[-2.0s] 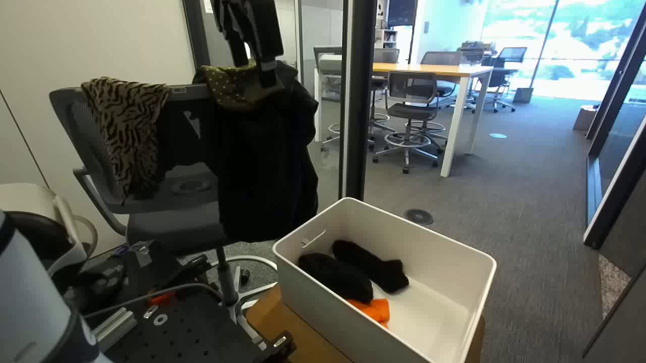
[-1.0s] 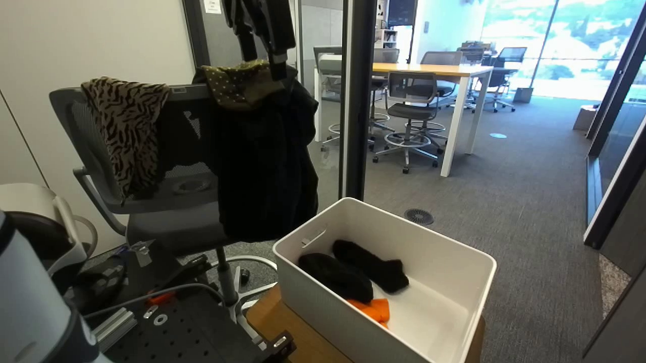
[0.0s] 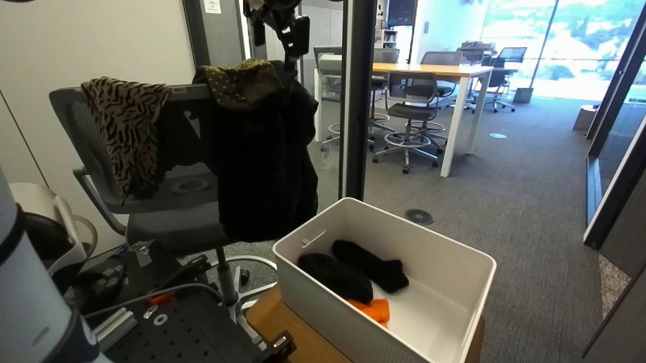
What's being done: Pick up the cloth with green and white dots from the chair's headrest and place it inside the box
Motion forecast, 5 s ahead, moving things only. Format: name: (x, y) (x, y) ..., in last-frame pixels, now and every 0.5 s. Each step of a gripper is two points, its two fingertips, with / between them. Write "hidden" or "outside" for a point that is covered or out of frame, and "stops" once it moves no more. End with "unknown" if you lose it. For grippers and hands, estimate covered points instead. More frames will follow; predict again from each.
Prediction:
green cloth with white dots: (242, 85) (242, 85) (242, 85) (242, 85) (242, 85) (242, 85) (242, 86) (243, 86) (248, 82) (259, 64) (280, 48)
gripper: (288, 70)/(260, 47) (265, 67)/(237, 42) (259, 88)/(233, 64) (262, 89)/(236, 66) (262, 88)/(237, 65) (261, 89)/(236, 65) (254, 88)/(240, 75) (250, 79)/(247, 77) (252, 78)/(248, 74) (272, 51)/(269, 48) (304, 28)/(299, 26)

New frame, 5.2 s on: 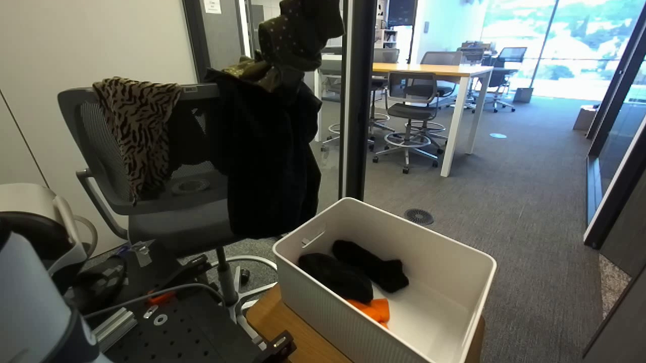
green cloth with white dots: (289, 43) (345, 157) (346, 194) (343, 226) (353, 239) (399, 198) (398, 209) (372, 245) (371, 279) (373, 296) (373, 296)
gripper: (311, 17)/(307, 16) (321, 47)/(318, 47) (329, 149)/(327, 148) (333, 197)/(331, 195) (364, 183)/(361, 182) (411, 135)/(408, 136) (408, 159)/(405, 159) (376, 203)/(374, 202) (365, 220)/(361, 216) (365, 216)/(354, 201) (345, 157)/(333, 146)

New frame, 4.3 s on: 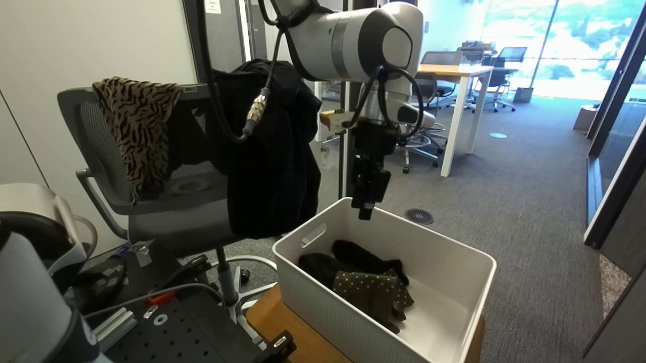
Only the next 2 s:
gripper: (364, 220)/(356, 209) (362, 194)/(349, 180) (312, 116)/(299, 109) (246, 66)/(235, 64) (225, 67)/(218, 64)

